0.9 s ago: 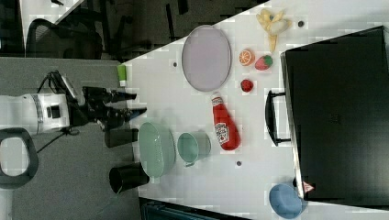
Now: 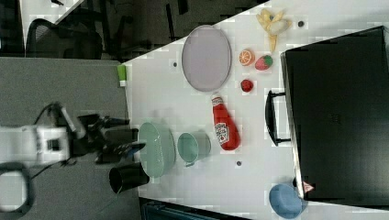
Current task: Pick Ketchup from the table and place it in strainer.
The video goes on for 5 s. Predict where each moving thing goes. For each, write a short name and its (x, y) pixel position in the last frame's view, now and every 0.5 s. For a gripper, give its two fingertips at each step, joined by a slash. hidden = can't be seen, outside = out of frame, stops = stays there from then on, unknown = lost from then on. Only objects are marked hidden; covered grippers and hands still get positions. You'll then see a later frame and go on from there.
red ketchup bottle: (226, 125) (226, 125) (226, 125) (226, 125) (225, 124) (223, 122) (218, 124) (199, 128) (171, 133) (144, 138) (137, 144)
robot gripper: (129, 122)/(145, 145) (160, 124)/(172, 137) (190, 127)/(199, 129) (209, 128)/(217, 128) (222, 129)/(231, 130) (225, 131)/(235, 132) (220, 133)/(230, 135) (202, 137)/(212, 139) (174, 143)/(183, 143) (146, 148)/(156, 148) (139, 153)/(148, 153)

